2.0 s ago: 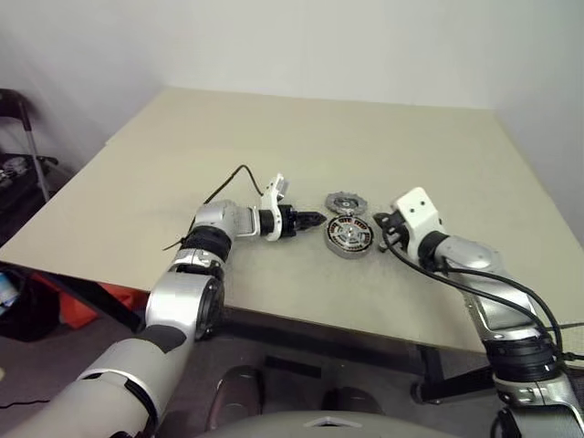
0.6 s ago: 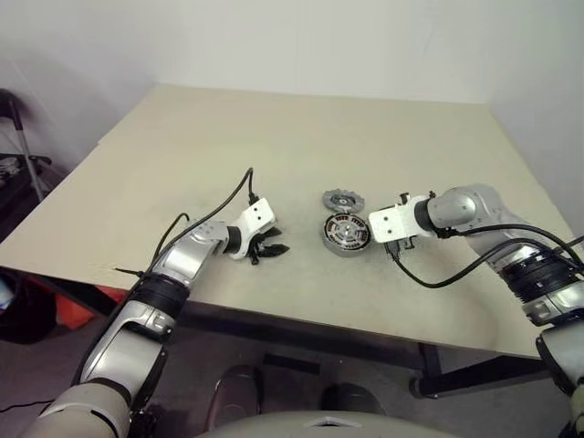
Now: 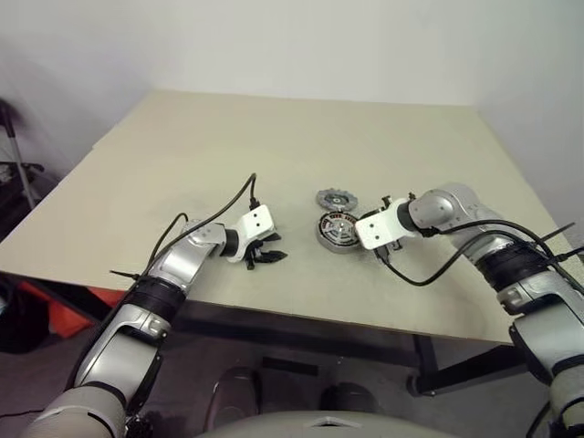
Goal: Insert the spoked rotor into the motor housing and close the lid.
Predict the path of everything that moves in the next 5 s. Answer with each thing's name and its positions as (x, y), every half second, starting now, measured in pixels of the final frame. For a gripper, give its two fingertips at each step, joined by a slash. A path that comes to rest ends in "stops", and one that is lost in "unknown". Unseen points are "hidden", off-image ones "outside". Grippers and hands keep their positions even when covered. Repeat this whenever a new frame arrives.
round motor housing with spoked rotor: (339, 233) (334, 229) (321, 232) (308, 235) (305, 232) (304, 230) stops
grey motor housing lid: (337, 200) (335, 198) (343, 210) (350, 222) (347, 225) (346, 227) (347, 232) (343, 230) (340, 217) (322, 217) (300, 221)
left gripper: (287, 255)/(281, 237) (289, 256)/(283, 239) (289, 256)/(282, 239) (289, 255)/(282, 238) (287, 255)/(280, 238) (284, 255)/(278, 237) (283, 254)/(277, 236) (280, 253)/(274, 236) (279, 253)/(274, 236) (265, 241)/(259, 226) (248, 227)/(240, 214)
right gripper: (360, 242)/(359, 220) (355, 240)/(352, 218) (344, 246)/(340, 223) (334, 252)/(328, 228) (328, 244)/(330, 226) (325, 234)/(336, 226) (341, 246)/(347, 251) (334, 227)/(337, 237) (334, 188)/(339, 203) (315, 189)/(331, 194) (289, 200)/(318, 191)

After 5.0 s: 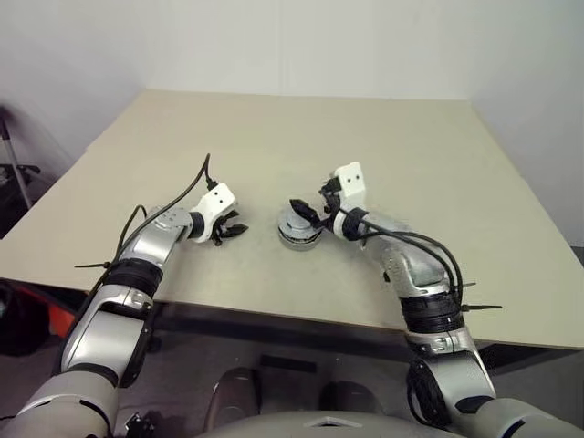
grey motor housing lid: (300, 221) (301, 222) (302, 222) (303, 223) (304, 225) (305, 225) (306, 226) stops
left gripper: (248, 227)/(240, 214) (252, 229)/(243, 215) (252, 229)/(243, 215) (253, 229)/(244, 215) (254, 229)/(245, 215) (255, 229)/(245, 216) (255, 231)/(246, 217) (263, 230)/(253, 217) (271, 228)/(261, 215) stops
right gripper: (289, 200)/(318, 191) (283, 220)/(310, 206) (287, 222)/(311, 207) (289, 224)/(312, 208) (290, 228)/(312, 210) (292, 229)/(313, 211) (293, 231)/(314, 212) stops

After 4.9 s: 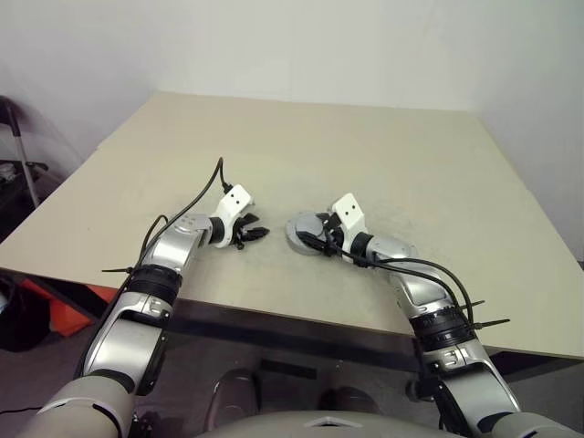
round motor housing with spoked rotor: (308, 235) (308, 236) (309, 237) (310, 237) (309, 237) (308, 237) (303, 236) (297, 235) (301, 205) (299, 179) (287, 173)
grey motor housing lid: (308, 229) (310, 230) (311, 231) (311, 232) (310, 232) (308, 232) (303, 231) (298, 229) (303, 200) (300, 174) (289, 166)
left gripper: (270, 231)/(260, 218) (280, 230)/(271, 222) (290, 229)/(282, 225) (297, 228)/(291, 228) (296, 225)/(290, 227) (295, 223)/(289, 225) (290, 221)/(284, 224) (284, 221)/(279, 224) (275, 195)/(268, 204) (268, 169)/(264, 187) (270, 157)/(272, 185)
right gripper: (296, 232)/(316, 214) (299, 234)/(320, 216) (302, 236)/(325, 217) (309, 222)/(336, 206) (312, 221)/(331, 220) (315, 221)/(326, 235) (302, 220)/(313, 238) (288, 221)/(298, 241) (293, 195)/(300, 213) (293, 170)/(298, 188) (281, 162)/(288, 183)

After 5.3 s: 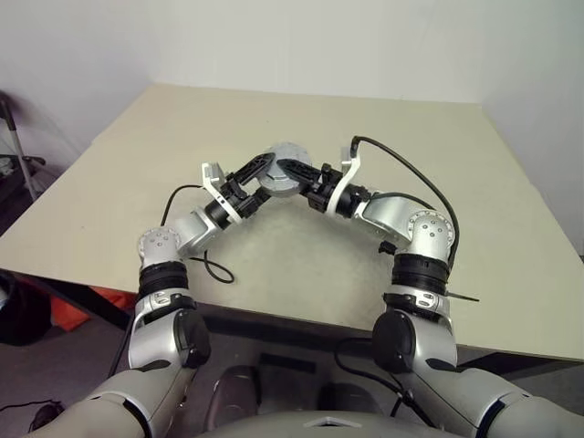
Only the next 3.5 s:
round motor housing with spoked rotor: (285, 172) (285, 174) (278, 181) (229, 195) (218, 199) (218, 199) (215, 200) (211, 201)
grey motor housing lid: (287, 165) (287, 167) (278, 175) (229, 190) (218, 194) (217, 195) (214, 195) (211, 196)
left gripper: (275, 153)/(275, 185) (278, 156)/(277, 184) (272, 165)/(268, 187) (225, 180)/(223, 198) (203, 170)/(199, 187) (196, 155)/(188, 166) (244, 175)/(229, 171) (293, 194)/(269, 176)
right gripper: (276, 162)/(286, 183) (276, 164)/(286, 184) (284, 158)/(296, 186) (301, 152)/(317, 178) (305, 158)/(325, 174) (311, 170)/(338, 170) (332, 183)/(360, 178) (354, 197)/(382, 185)

